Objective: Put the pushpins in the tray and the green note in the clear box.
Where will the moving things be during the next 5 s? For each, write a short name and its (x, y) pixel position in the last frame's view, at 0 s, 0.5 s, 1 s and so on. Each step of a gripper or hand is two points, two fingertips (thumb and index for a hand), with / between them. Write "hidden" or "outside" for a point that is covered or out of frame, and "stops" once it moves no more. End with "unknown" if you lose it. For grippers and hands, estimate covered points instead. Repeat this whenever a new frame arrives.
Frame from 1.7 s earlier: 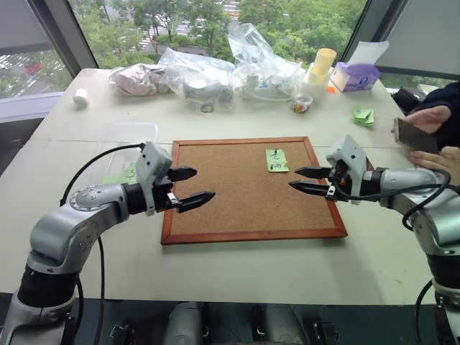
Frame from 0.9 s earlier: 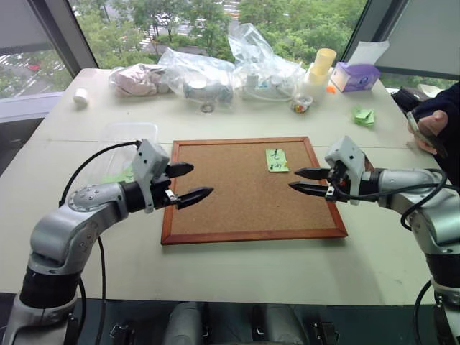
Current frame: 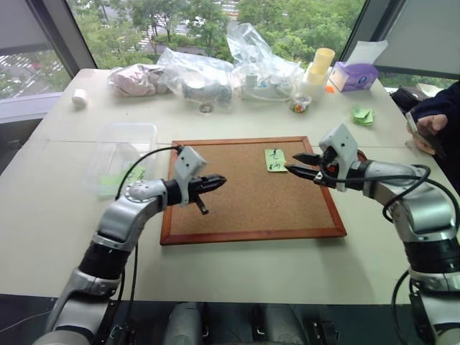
dark blue pushpin: (275, 151) (274, 151) (273, 152) (294, 139) (316, 127) hidden (333, 159) stops
smartphone: (425, 134) (423, 134) (421, 133) (419, 132) stops
left gripper: (224, 178)/(226, 180) (229, 178)/(231, 180) (234, 179)/(236, 181) (232, 181)/(235, 183) (232, 183)/(234, 185) stops
right gripper: (292, 156)/(284, 166) (283, 152)/(277, 159) (274, 149)/(271, 152) (295, 137)/(292, 140) (329, 139)/(326, 141) (343, 157)/(339, 161) (335, 153)/(323, 160) (304, 157)/(287, 168) (288, 158)/(270, 170) (305, 148)/(294, 155) (322, 137)/(317, 140)
human hand on the right: (420, 129)/(408, 129) (424, 130)/(406, 129) (428, 131)/(405, 128) (429, 130)/(403, 127) stops

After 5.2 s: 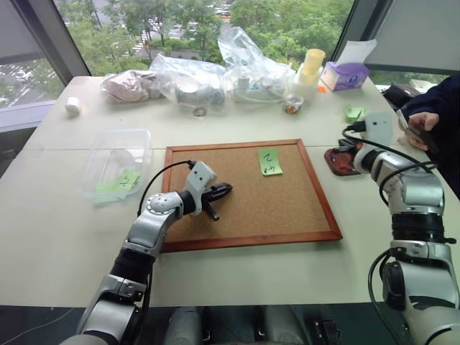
green paper note: (270, 162) (270, 162) (270, 162) (270, 162) (270, 162) (270, 162) (295, 138) (270, 167) (261, 171) (257, 172) (249, 172)
yellow pushpin: hidden hidden hidden (354, 156) (353, 155) (353, 155) hidden (362, 157) (363, 157) (364, 158) hidden
smartphone: (418, 132) (417, 132) (417, 132) (418, 132) (416, 131) (416, 131) (416, 131) (428, 135) stops
left gripper: (230, 185)/(233, 187) (229, 185)/(232, 187) (230, 185)/(232, 187) (230, 185)/(233, 187) (229, 185)/(232, 187) (229, 185)/(231, 187) (229, 185)/(231, 188) (231, 161)/(242, 166) (258, 162)/(266, 164) (260, 165)/(263, 167) (251, 162)/(253, 163)
right gripper: (341, 139)/(339, 142) (344, 150)/(333, 152) (312, 155)/(295, 161) (272, 158)/(249, 170) (267, 163)/(255, 170) (264, 167)/(262, 170) (282, 142)/(280, 144) (258, 173)/(256, 176) (251, 179)/(249, 181) (250, 178)/(248, 181) (281, 169)/(277, 173)
human hand on the right: (427, 129)/(400, 127) (427, 131)/(400, 127) (427, 131)/(401, 127) (427, 132)/(401, 127) (430, 132)/(400, 126) (430, 133)/(399, 126) (430, 133)/(399, 126) (442, 137)/(411, 129) stops

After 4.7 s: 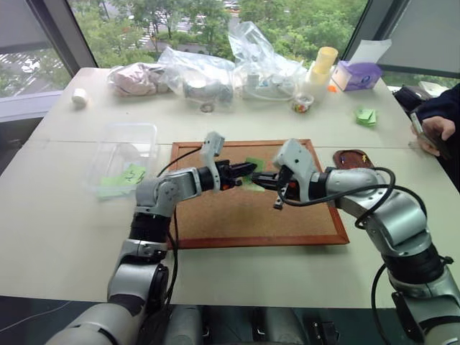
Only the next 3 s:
green paper note: (254, 174) (246, 170) (239, 167) (230, 164) (186, 133) (113, 142) (121, 161)
left gripper: (255, 165)/(257, 166) (248, 160)/(250, 161) (241, 155)/(243, 157) (232, 152)/(234, 155) (184, 120)/(186, 123) (107, 133)/(111, 135) (106, 143)/(139, 146)
right gripper: (253, 174)/(251, 180) (299, 165)/(295, 169) (345, 156)/(339, 159) (348, 149)/(338, 148) (321, 139)/(295, 150) (261, 152)/(247, 178) (257, 156)/(246, 185)
human hand on the right: (444, 138)/(413, 130) (444, 138)/(413, 130) (443, 138)/(413, 129) (443, 139)/(413, 129) (420, 128)/(408, 129) (420, 121)/(410, 129) (421, 121)/(410, 129)

